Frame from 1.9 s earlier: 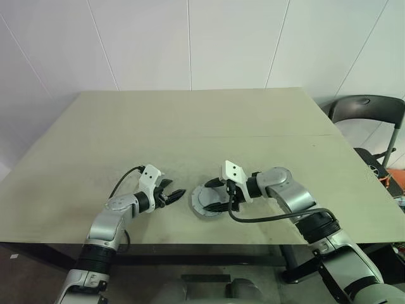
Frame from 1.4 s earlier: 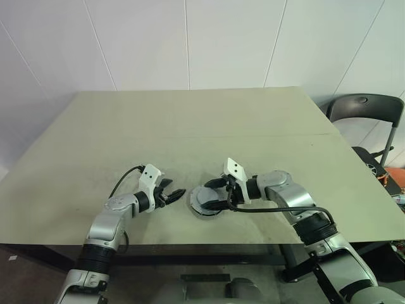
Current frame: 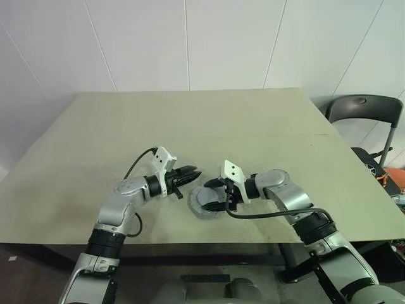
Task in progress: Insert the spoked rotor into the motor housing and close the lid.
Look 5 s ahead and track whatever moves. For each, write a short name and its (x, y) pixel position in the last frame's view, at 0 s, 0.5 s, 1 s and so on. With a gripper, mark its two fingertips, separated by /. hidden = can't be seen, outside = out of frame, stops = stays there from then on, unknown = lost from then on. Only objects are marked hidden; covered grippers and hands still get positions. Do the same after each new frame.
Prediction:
gray round lid: (207, 199) (207, 199) (207, 199) (208, 199) (208, 199) (207, 199) (206, 199) (202, 199) (198, 199) (193, 199) (190, 183)
gray motor housing: (207, 203) (207, 203) (207, 203) (208, 203) (208, 203) (207, 203) (206, 203) (202, 203) (198, 202) (193, 202) (190, 185)
left gripper: (197, 167)/(202, 172) (201, 175)/(206, 179) (205, 184)/(209, 187) (207, 186)/(211, 188) (207, 184)/(211, 187) (206, 184)/(210, 187) (203, 185)/(208, 187) (200, 183)/(205, 185) (196, 179)/(201, 181) (192, 175)/(197, 176) (184, 158)/(187, 157)
right gripper: (203, 185)/(201, 207) (206, 183)/(203, 205) (209, 181)/(205, 202) (215, 175)/(209, 190) (217, 186)/(212, 190) (216, 193)/(211, 195) (213, 200)/(208, 201) (209, 200)/(204, 201) (207, 198)/(203, 197) (205, 196)/(201, 194) (204, 179)/(200, 176)

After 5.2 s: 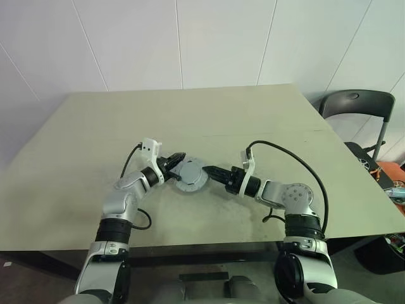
gray round lid: (191, 174) (191, 158) (190, 159) (187, 156) (182, 158) (183, 157) (180, 153) (175, 152) (171, 154) (166, 159) (164, 160)
gray motor housing: (191, 176) (191, 160) (190, 162) (187, 158) (182, 160) (183, 158) (180, 155) (175, 154) (171, 156) (166, 161) (164, 163)
left gripper: (182, 155)/(186, 153) (170, 139)/(173, 133) (175, 143)/(179, 138) (169, 146)/(172, 139) (182, 153)/(186, 146) (190, 157)/(195, 152) (188, 154)/(192, 148) (184, 152)/(187, 147) (180, 154)/(183, 148) (174, 159)/(177, 154) (172, 160)/(174, 155)
right gripper: (205, 172)/(202, 168) (204, 158)/(202, 153) (204, 159)/(201, 155) (202, 157)/(199, 152) (198, 158)/(195, 153) (198, 157)/(196, 153) (196, 155)/(193, 149) (195, 154)/(193, 144) (191, 154)/(189, 144) stops

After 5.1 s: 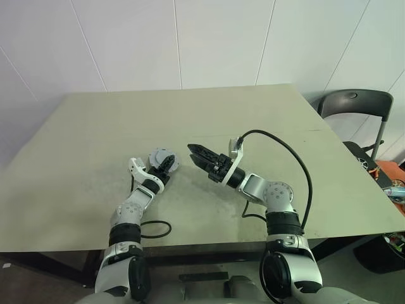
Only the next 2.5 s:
gray round lid: (164, 160) (153, 161) (141, 162) (149, 160) (148, 161) (153, 160)
gray motor housing: (164, 163) (153, 164) (142, 166) (150, 164) (149, 165) (153, 163)
left gripper: (171, 160)/(174, 155) (149, 156)/(154, 160) (127, 153)/(135, 166) (87, 133)/(106, 122) (140, 137)/(160, 152) (140, 137)/(161, 151)
right gripper: (190, 155)/(187, 145) (190, 156)/(188, 146) (190, 156)/(188, 147) (197, 148)/(194, 143) (231, 141)/(217, 153) (240, 146)/(226, 159)

